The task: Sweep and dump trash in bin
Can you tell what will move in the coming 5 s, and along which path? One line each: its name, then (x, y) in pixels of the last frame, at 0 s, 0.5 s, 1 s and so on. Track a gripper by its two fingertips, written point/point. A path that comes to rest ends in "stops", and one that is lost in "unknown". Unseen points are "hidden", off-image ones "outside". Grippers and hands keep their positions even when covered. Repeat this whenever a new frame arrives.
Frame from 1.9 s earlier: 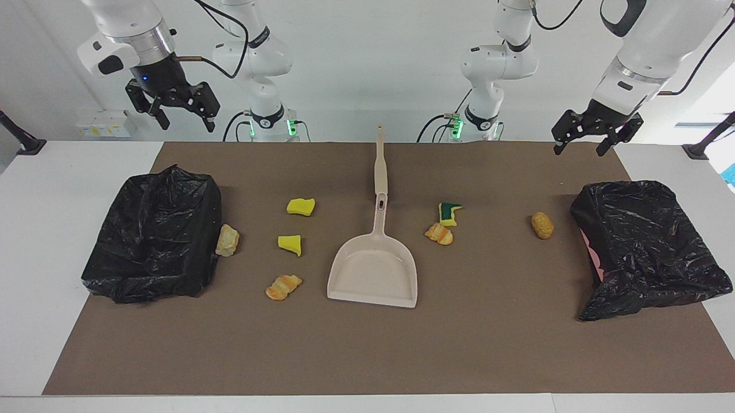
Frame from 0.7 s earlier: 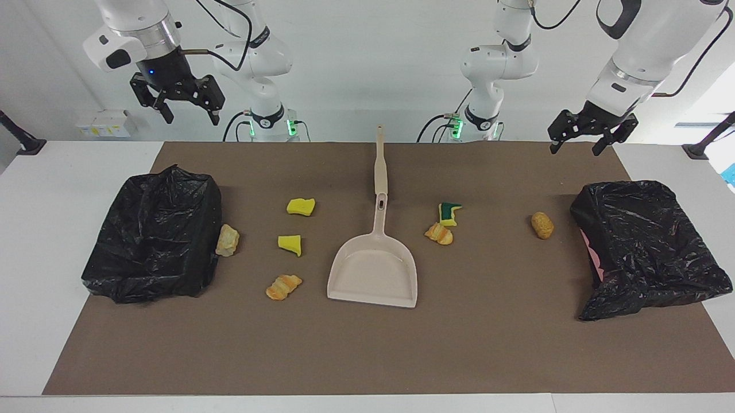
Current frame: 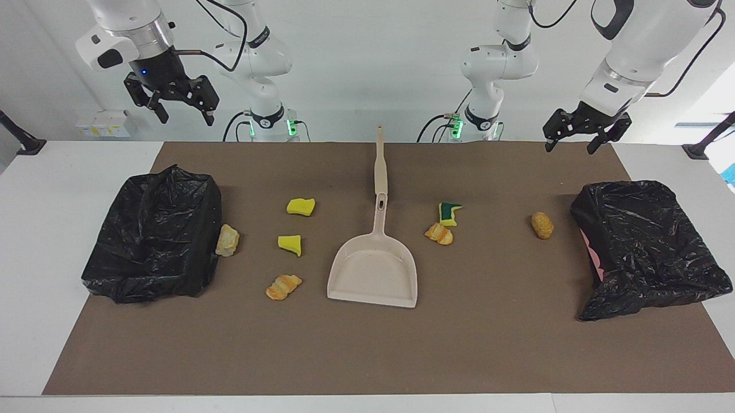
beige dustpan: (373, 264) (373, 264) (373, 264) (373, 264) (373, 264) (373, 264) (373, 264) (373, 264) (373, 264) (375, 264) (387, 270)
beige hand brush: (380, 169) (380, 169) (380, 169) (380, 169) (380, 169) (380, 169) (380, 169) (384, 169) (400, 172) (429, 187) (455, 186)
robot's left gripper: (550, 149)/(590, 150) (520, 151)/(558, 154) (467, 158)/(502, 162) (415, 149)/(447, 154) (380, 143)/(408, 147) (369, 144)/(395, 148) (372, 148)/(392, 150) (380, 151)/(387, 152) (393, 158)/(400, 158) (423, 167)/(431, 167) (445, 161)/(453, 161)
robot's right gripper: (167, 120)/(209, 123) (162, 124)/(204, 126) (173, 134)/(215, 136) (219, 166)/(258, 169) (295, 202)/(333, 208) (341, 214)/(377, 219) (357, 220)/(389, 224) (363, 217)/(394, 219) (367, 213)/(391, 215) (374, 214)/(384, 215) (361, 219)/(372, 216)

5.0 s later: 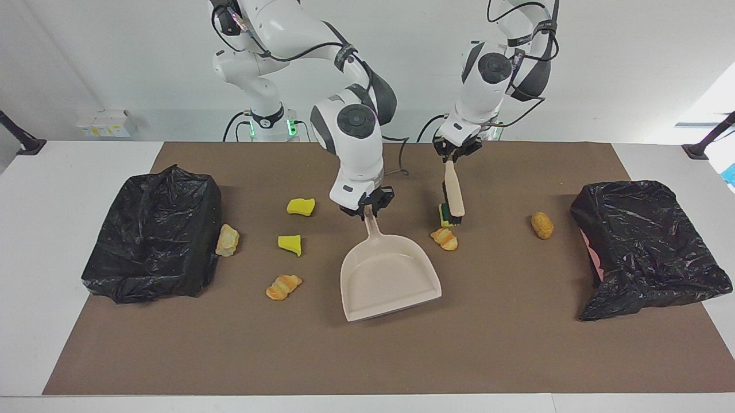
beige dustpan: (387, 271) (381, 257) (370, 239) (364, 229) (365, 233) (365, 240) (365, 241) (364, 242) (361, 247) (358, 254) (317, 248)
beige hand brush: (452, 186) (507, 197) (545, 199) (546, 204) (496, 208) (453, 206) (417, 210) (387, 216) (395, 218) (410, 205) (400, 183)
green and yellow sponge: (449, 213) (449, 213) (449, 213) (449, 213) (449, 213) (428, 215) (386, 223) (354, 236) (352, 239) (350, 245) (310, 238)
small croissant: (444, 239) (444, 239) (444, 239) (444, 239) (444, 239) (428, 240) (395, 246) (363, 258) (358, 264) (354, 271) (312, 265)
brown oval nugget: (542, 225) (542, 225) (542, 225) (525, 226) (482, 228) (443, 229) (408, 234) (375, 243) (378, 250) (374, 258) (333, 251)
robot's left gripper: (444, 161)/(452, 161) (492, 174)/(499, 172) (544, 178)/(551, 175) (535, 185)/(543, 183) (484, 185)/(492, 185) (438, 185)/(445, 184) (404, 187)/(411, 186) (372, 194)/(379, 193) (387, 198)/(394, 197) (415, 186)/(422, 185) (390, 158)/(397, 157)
robot's right gripper: (363, 218)/(374, 216) (328, 221)/(336, 214) (315, 231)/(316, 221) (313, 234)/(310, 224) (316, 241)/(314, 232) (313, 243)/(313, 234) (312, 245)/(312, 235) (311, 246)/(310, 236) (307, 247)/(308, 237) (307, 252)/(308, 242) (256, 248)/(259, 238)

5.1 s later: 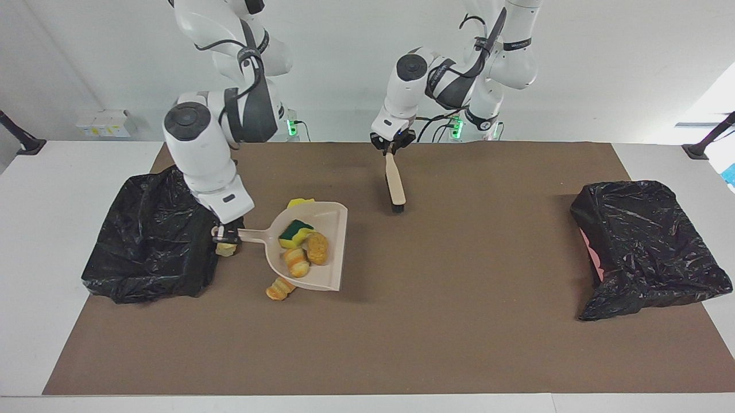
beige dustpan: (302, 244) (217, 213) (152, 199) (122, 200) (136, 202) (122, 192) (108, 183) (107, 181) (144, 202) (193, 226) (275, 257)
green and yellow sponge: (295, 234) (214, 202) (148, 187) (120, 188) (153, 195) (156, 196) (159, 198) (162, 198) hidden hidden (161, 203)
small croissant: (296, 262) (210, 232) (143, 215) (116, 216) (165, 224) (168, 223) (171, 222) (173, 221) hidden hidden (173, 221)
brown oval nugget: (317, 248) (231, 217) (165, 200) (140, 206) (188, 223) (188, 223) (188, 223) (188, 223) hidden hidden (188, 223)
robot's left gripper: (383, 154)/(390, 154) (372, 153)/(387, 152) (394, 175)/(421, 171) (445, 186)/(475, 184) (503, 179)/(537, 178) (538, 165)/(575, 166) (549, 168)/(585, 168) stops
robot's right gripper: (235, 241)/(238, 231) (151, 208)/(157, 198) (75, 190)/(81, 181) (42, 179)/(49, 169) (66, 169)/(73, 160) (48, 155)/(55, 145) (40, 145)/(46, 134) (38, 125)/(44, 115) (61, 139)/(68, 128) (131, 173)/(141, 166) (230, 195)/(242, 191)

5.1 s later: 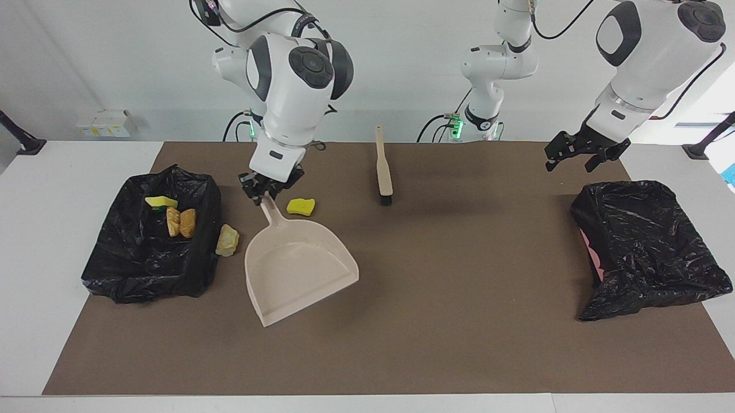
beige dustpan: (296, 265) (344, 285) (377, 280) (391, 280) stops
robot's left gripper: (551, 168)/(587, 168) (551, 168)/(588, 168) (551, 168)/(588, 168) (550, 168)/(587, 168) (541, 172)/(579, 173) (526, 191)/(565, 194) (479, 213)/(516, 217) (420, 227)/(454, 229) (388, 232)/(420, 231) (377, 232)/(407, 232) (383, 231)/(402, 231)
robot's right gripper: (256, 202)/(268, 199) (329, 220)/(341, 219) (373, 220)/(384, 220) (386, 226)/(396, 226) (384, 224)/(396, 223) (371, 221)/(397, 221) (343, 174)/(378, 175) (339, 156)/(373, 156) (346, 138)/(376, 136) (357, 139)/(385, 136) (367, 143)/(392, 141)

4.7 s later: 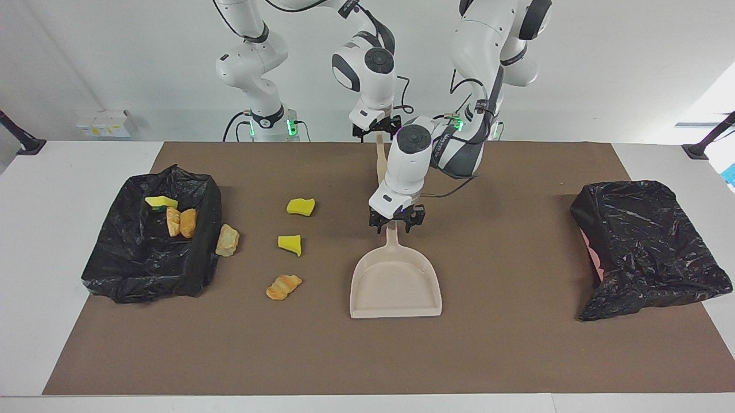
beige dustpan: (395, 278) (395, 278) (400, 279) (418, 289) (417, 278) (412, 259) (404, 241) (395, 231) stops
beige hand brush: (384, 171) (384, 171) (379, 170) (351, 171) (293, 179) (243, 204) (221, 218) (220, 226) (242, 227) (253, 219) (256, 213)
pale bread piece: (227, 240) (227, 240) (227, 240) (227, 240) (227, 240) (227, 240) (227, 240) (227, 240) (233, 239) (249, 237) (263, 235)
robot's left gripper: (379, 232)/(405, 231) (384, 231)/(401, 230) (388, 231)/(398, 230) (419, 236)/(430, 238) (442, 232)/(452, 238) (456, 231)/(462, 240) (450, 222)/(454, 231) (439, 211)/(442, 220) stops
robot's right gripper: (364, 141)/(390, 139) (368, 143)/(390, 142) (375, 144)/(383, 144) (355, 141)/(363, 142) (302, 148)/(310, 152) (246, 168)/(255, 171) (221, 183)/(230, 185) (221, 191)/(230, 193) (240, 192)/(249, 193) (280, 182)/(288, 183) (251, 173)/(261, 175)

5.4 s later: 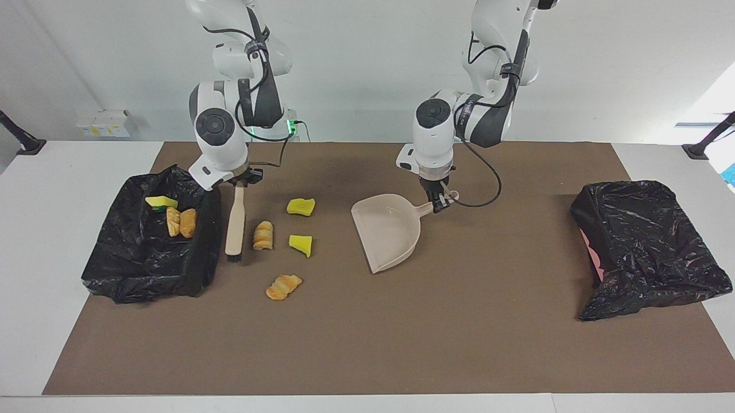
beige dustpan: (390, 228) (386, 225) (386, 224) (386, 223) (390, 221) (399, 220) (408, 222) (405, 230) (398, 231) stops
beige hand brush: (235, 220) (281, 214) (324, 206) (349, 200) (315, 219) (276, 259) (262, 293) (292, 280) (344, 253) (358, 235) (348, 218)
yellow sponge piece: (301, 206) (302, 206) (329, 193) (344, 185) (346, 184) (347, 184) (347, 184) (347, 184) (347, 184) hidden (347, 184)
yellow sponge piece: (301, 244) (317, 245) (349, 242) (368, 240) (373, 237) (382, 236) (393, 238) (394, 248) (389, 249) (385, 249) (381, 248)
pale bread piece: (263, 235) (298, 227) (340, 217) (370, 214) (383, 212) (394, 211) (402, 213) (397, 222) (390, 223) stops
small croissant: (284, 287) (284, 287) (284, 287) (284, 287) (284, 287) (284, 287) (287, 285) (309, 272) (358, 241) (368, 226) (366, 224)
robot's left gripper: (432, 204)/(436, 212) (428, 201)/(432, 208) (427, 200)/(431, 207) (426, 201)/(430, 208) (427, 202)/(431, 210) (446, 206)/(448, 214) (452, 203)/(456, 211) (445, 204)/(450, 212) (439, 205)/(444, 212) (436, 206)/(441, 214) (438, 210)/(441, 218)
robot's right gripper: (237, 183)/(246, 184) (270, 181)/(278, 180) (316, 176)/(324, 174) (333, 167)/(341, 164) (314, 177)/(322, 175) (258, 222)/(267, 220) (241, 255)/(250, 253) (278, 242)/(287, 240) (331, 218)/(339, 215) (346, 199)/(354, 197) (332, 170)/(340, 170)

